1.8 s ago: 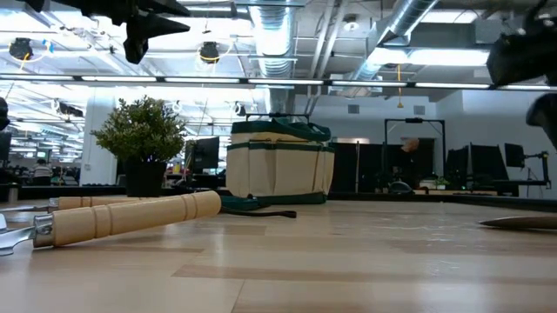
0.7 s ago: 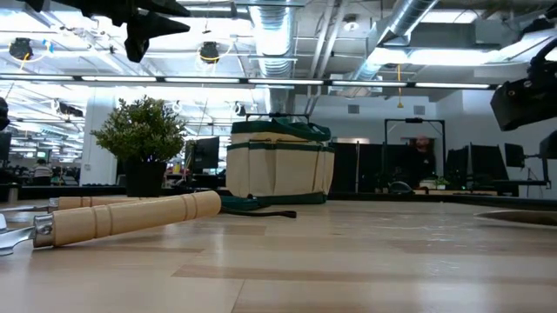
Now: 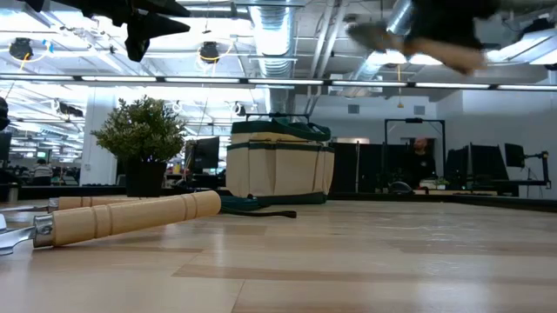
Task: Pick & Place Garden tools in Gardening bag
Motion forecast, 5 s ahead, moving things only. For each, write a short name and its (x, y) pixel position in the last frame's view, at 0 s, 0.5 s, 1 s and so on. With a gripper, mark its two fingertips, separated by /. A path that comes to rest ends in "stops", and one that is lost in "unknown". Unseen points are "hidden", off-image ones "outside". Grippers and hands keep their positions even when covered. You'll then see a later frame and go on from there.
wooden-handled trowel: (416, 48) hidden hidden hidden (345, 6) hidden hidden hidden (254, 8) (255, 37) (263, 61)
left gripper: (191, 29)/(191, 14) (191, 29)/(191, 14) (191, 29)/(191, 14) (190, 32)/(192, 18) (189, 38)/(192, 25) stops
right gripper: (407, 56)/(413, 43) outside outside outside (334, 14)/(343, 9) outside outside outside (251, 6)/(252, 1) (252, 41)/(253, 36) (259, 65)/(261, 60)

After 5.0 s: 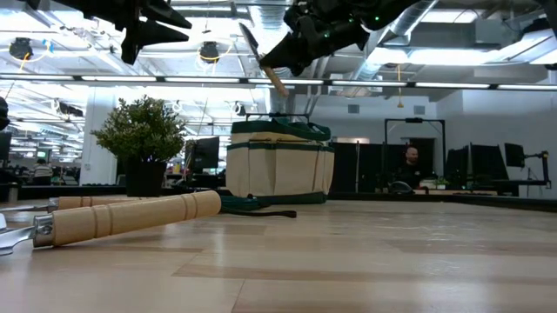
wooden-handled trowel: (263, 61) (272, 80) (273, 81) (273, 82) (273, 83) (274, 83) (278, 95) (280, 103) (279, 103) (278, 103) (280, 108)
left gripper: (189, 39)/(192, 26) (189, 39)/(192, 26) (189, 39)/(192, 26) (189, 38)/(192, 25) (189, 36)/(192, 23) (182, 24)/(183, 11) (176, 22)/(178, 9) (178, 33)/(180, 20) (181, 43)/(183, 33) (183, 55)/(186, 45) (181, 68)/(183, 58)
right gripper: (259, 65)/(261, 60) (269, 84)/(270, 80) (270, 86)/(271, 82) (271, 88)/(272, 83) (271, 88)/(272, 83) (271, 89)/(272, 85) (276, 102)/(277, 97) (279, 110)/(279, 105) (277, 110)/(277, 105) (276, 111)/(276, 105) (277, 116)/(277, 111)

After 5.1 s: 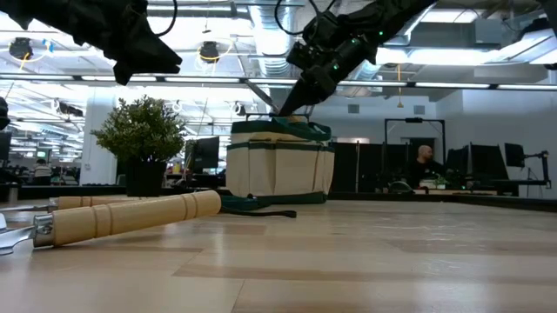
wooden-handled trowel: (280, 109) (285, 125) (281, 133) (268, 122) (264, 115) (271, 122) (272, 123) (269, 122) (257, 95) (284, 119) (292, 143)
left gripper: (180, 70)/(182, 61) (176, 62)/(178, 51) (175, 60)/(177, 49) (174, 59)/(176, 49) (173, 60)/(175, 50) (173, 60)/(175, 50) (173, 60)/(175, 50) (173, 60)/(175, 50) (174, 55)/(176, 44) (178, 37)/(178, 32) (178, 36)/(178, 30)
right gripper: (278, 117)/(278, 112) (284, 130)/(284, 125) (279, 138)/(279, 133) (265, 127)/(265, 122) (262, 121)/(262, 116) (269, 129)/(269, 123) (269, 129)/(269, 124) (267, 127)/(267, 122) (255, 101)/(255, 96) (284, 123)/(285, 118) (293, 140)/(298, 139)

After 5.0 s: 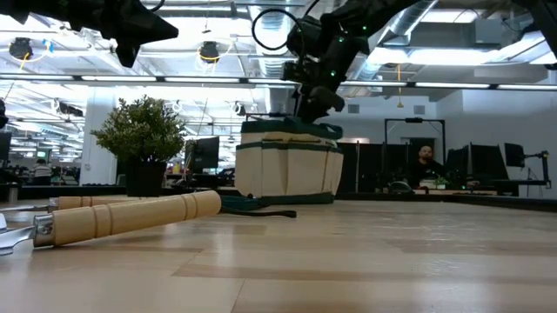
left gripper: (178, 36)/(178, 30) (178, 35)/(178, 30) (178, 34)/(179, 30) (178, 30)/(179, 24) (178, 24)/(178, 19) (178, 24)/(178, 19) (177, 24)/(178, 19) (177, 23)/(178, 18) (176, 38)/(177, 33) (184, 114)/(190, 110) (199, 170)/(212, 167)
right gripper: (293, 140)/(298, 139) (295, 139)/(308, 141) (290, 99)/(298, 103) (355, 67)/(359, 68) (395, 70)/(404, 80) (419, 95)/(431, 103) (445, 116)/(461, 123) (473, 129)/(492, 133) (454, 127)/(461, 129) (426, 67)/(436, 69) (444, 48)/(462, 48)

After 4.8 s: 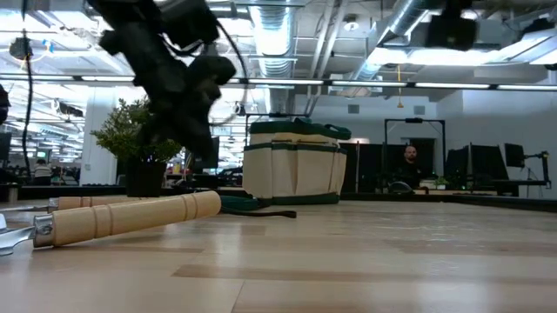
left gripper: (201, 159)/(211, 156) (197, 186)/(213, 184) (193, 204)/(214, 202) (196, 210)/(211, 208) outside outside outside outside outside outside outside
right gripper: (441, 48)/(453, 49) (449, 48)/(476, 47) (453, 51)/(486, 47) (458, 50)/(489, 46) (460, 47)/(490, 44) (460, 46)/(489, 42) (459, 43)/(489, 41) (457, 43)/(490, 41) (458, 43)/(494, 41) (452, 47)/(494, 44) (449, 49)/(494, 44)

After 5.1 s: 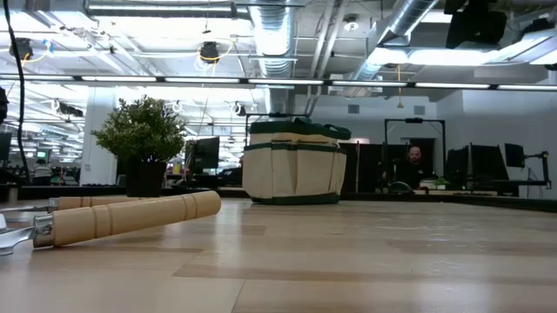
green-handled pruning shears: hidden hidden hidden hidden (290, 46) (293, 85) (294, 117) (284, 123) (283, 128) stops
left gripper: outside outside outside outside (279, 59)/(286, 56) (279, 95)/(286, 92) (276, 127)/(284, 124) (265, 138)/(274, 136) (263, 143)/(272, 140) (257, 139)/(269, 136) (231, 98)/(241, 95)

